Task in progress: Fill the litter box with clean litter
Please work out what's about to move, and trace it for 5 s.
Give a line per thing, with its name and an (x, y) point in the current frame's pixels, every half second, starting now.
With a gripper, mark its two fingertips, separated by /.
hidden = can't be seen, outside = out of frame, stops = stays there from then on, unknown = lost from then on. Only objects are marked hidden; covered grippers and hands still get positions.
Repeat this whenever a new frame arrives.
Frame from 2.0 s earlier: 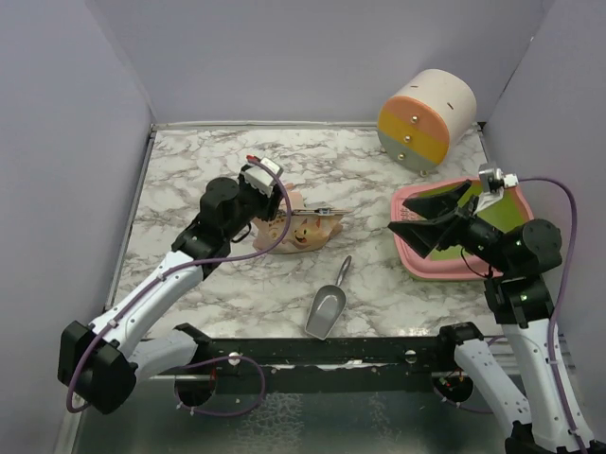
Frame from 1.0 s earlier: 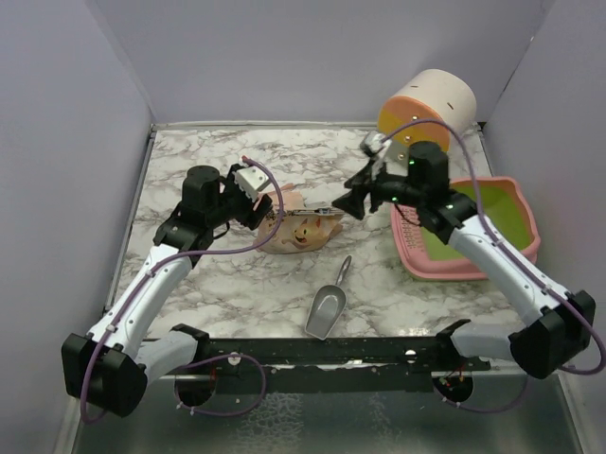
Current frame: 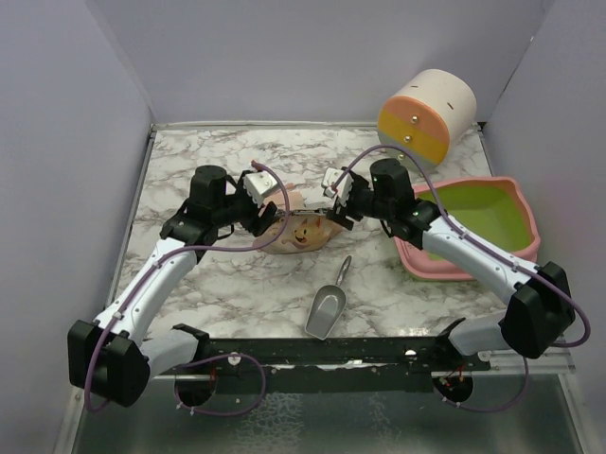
long metal bag clip: (315, 211) (315, 210) (315, 208) (321, 195) (366, 114) (354, 168) (357, 171) (361, 177) stops
robot's left gripper: (268, 199)/(281, 217) (276, 212)/(277, 213) (276, 212)/(277, 212) (274, 206)/(278, 211) (239, 172)/(256, 181) (219, 173)/(237, 178) (219, 173)/(240, 178) (218, 172)/(242, 178) (217, 173)/(241, 172) (231, 181)/(248, 174) (252, 193)/(261, 188)
robot's right gripper: (325, 213)/(334, 188) (321, 218)/(328, 193) (320, 209)/(321, 206) (326, 197)/(327, 195) (368, 110)/(370, 109) (356, 163)/(358, 162) (355, 166)/(360, 164) (351, 176)/(365, 172) (368, 152)/(390, 148) (373, 187)/(393, 181) (373, 203)/(389, 195)

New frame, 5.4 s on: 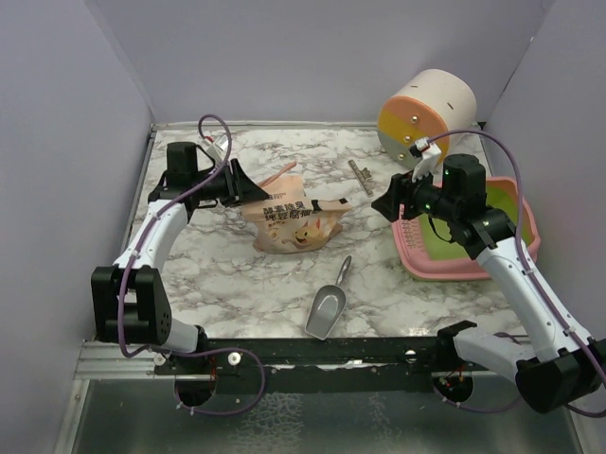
peach cat litter bag: (295, 218) (295, 217) (295, 220) (295, 222) (295, 219) (297, 221) (298, 227) (298, 233) (297, 234) (297, 233) (297, 229)
robot's left gripper: (264, 197)/(269, 195) (271, 189)/(272, 190) (262, 197)/(262, 197) (257, 200)/(257, 200) (259, 193)/(259, 193) (264, 165)/(264, 165) (257, 192)/(257, 192) (256, 197)/(256, 197) stops
robot's right gripper: (373, 203)/(389, 196) (363, 211)/(375, 206) (349, 206)/(360, 202) (337, 201)/(347, 195) (334, 205)/(335, 203) (341, 218)/(342, 217) (337, 201)/(345, 193) (319, 219)/(327, 212) (321, 232)/(326, 228) (327, 208)/(328, 208) (323, 189)/(329, 188)

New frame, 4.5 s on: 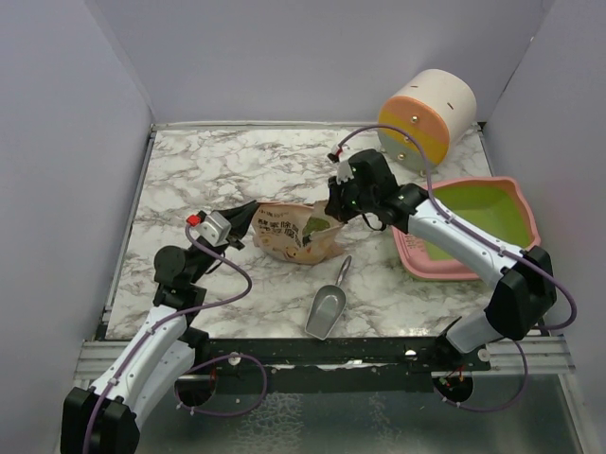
silver metal scoop: (329, 302) (329, 302) (329, 302) (330, 301) (337, 298) (344, 294) (351, 281) (355, 232) (342, 207) (339, 201) (338, 201)
robot's left gripper: (258, 201)/(258, 201) (257, 201)/(257, 202) (237, 174)/(248, 181) (241, 212)/(251, 218) (242, 228)/(253, 234) (245, 227)/(256, 231) (246, 203)/(258, 210) (263, 179)/(275, 186) (304, 176)/(316, 186) (304, 215)/(317, 225) (311, 214)/(321, 220)
robot's right gripper: (327, 209)/(328, 208) (323, 190)/(328, 189) (349, 201)/(362, 198) (347, 272)/(361, 269) (336, 272)/(349, 270) (339, 269)/(341, 269) (357, 246)/(360, 246) (367, 191)/(371, 190) (354, 167)/(358, 167) (347, 160)/(351, 160) (351, 161)/(356, 161)

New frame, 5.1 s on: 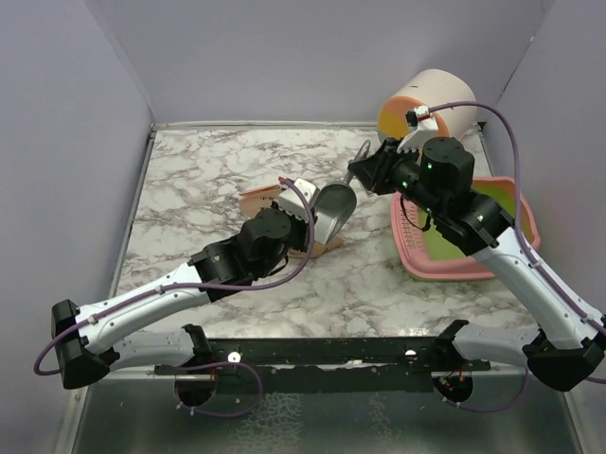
silver metal scoop: (338, 201) (331, 218) (320, 251) (305, 265) (301, 275) (302, 275) (305, 274) (305, 271) (306, 270) (307, 271) (318, 259)
robot's left gripper: (312, 214)/(317, 217) (306, 224)/(307, 225) (292, 250)/(292, 251) (275, 264)/(276, 265) (273, 274)/(273, 275) (275, 274)/(275, 275) (280, 271)/(280, 272) (280, 270)/(281, 271) (281, 269)/(282, 270) (282, 269)/(282, 270) (279, 264)/(284, 272)
robot's right gripper: (352, 164)/(356, 164) (357, 190)/(361, 189) (351, 254)/(358, 246) (361, 278)/(367, 262) (348, 273)/(354, 256) (340, 263)/(343, 249) (338, 263)/(340, 253) (337, 267)/(339, 258) (337, 266)/(339, 258) (335, 263)/(337, 254) (336, 261)/(337, 257)

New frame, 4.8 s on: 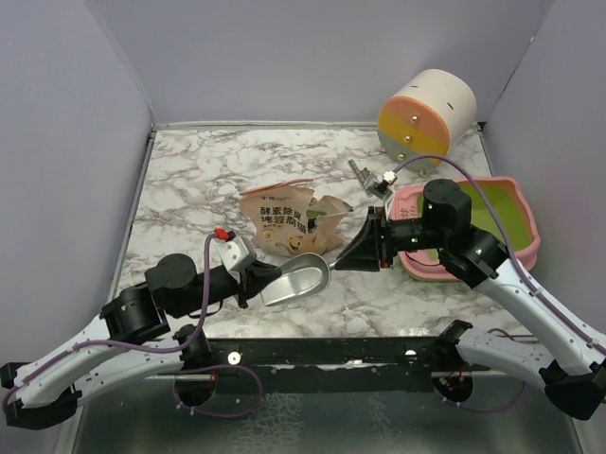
silver metal scoop: (309, 274) (332, 234) (351, 203) (355, 202) (357, 198) (358, 200) (357, 203) (357, 204) (356, 205) (354, 205) (351, 204)
robot's left gripper: (282, 271)/(282, 272) (268, 242)/(282, 260) (264, 191)/(284, 220) (246, 140)/(268, 169) (264, 163)/(276, 189) (269, 186)/(279, 209) (264, 162)/(277, 190) (274, 186)/(281, 207) (271, 197)/(273, 200) (274, 201)/(274, 201) (270, 206)/(270, 206)
robot's right gripper: (336, 263)/(336, 259) (345, 250)/(349, 246) (369, 199)/(376, 195) (371, 203)/(378, 200) (372, 196)/(379, 192) (371, 199)/(378, 196) (372, 201)/(379, 197) (371, 202)/(378, 198) (371, 202)/(378, 198) (371, 205)/(378, 201) (362, 202)/(369, 199)

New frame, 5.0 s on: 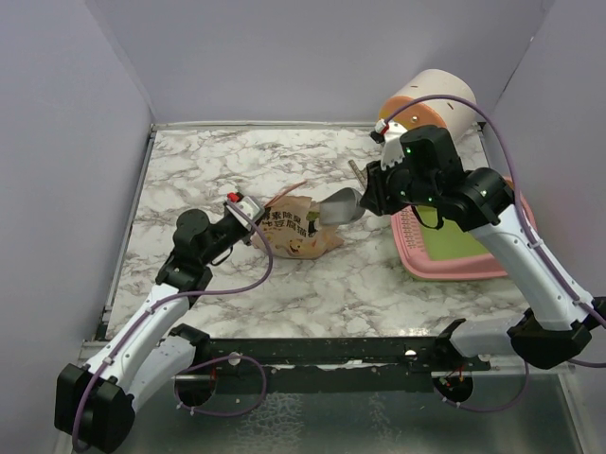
silver metal scoop: (350, 204) (347, 192) (353, 209) (341, 204) (331, 209) (326, 216) hidden hidden hidden hidden (323, 222)
robot's right gripper: (362, 202)/(369, 199) (358, 189)/(366, 185) (367, 209)/(374, 206) (359, 206)/(366, 203) (343, 205)/(349, 202) (338, 221)/(344, 218) (329, 222)/(334, 219) (316, 226)/(322, 224) (309, 231)/(314, 229) (307, 230)/(312, 228) (322, 226)/(327, 224)

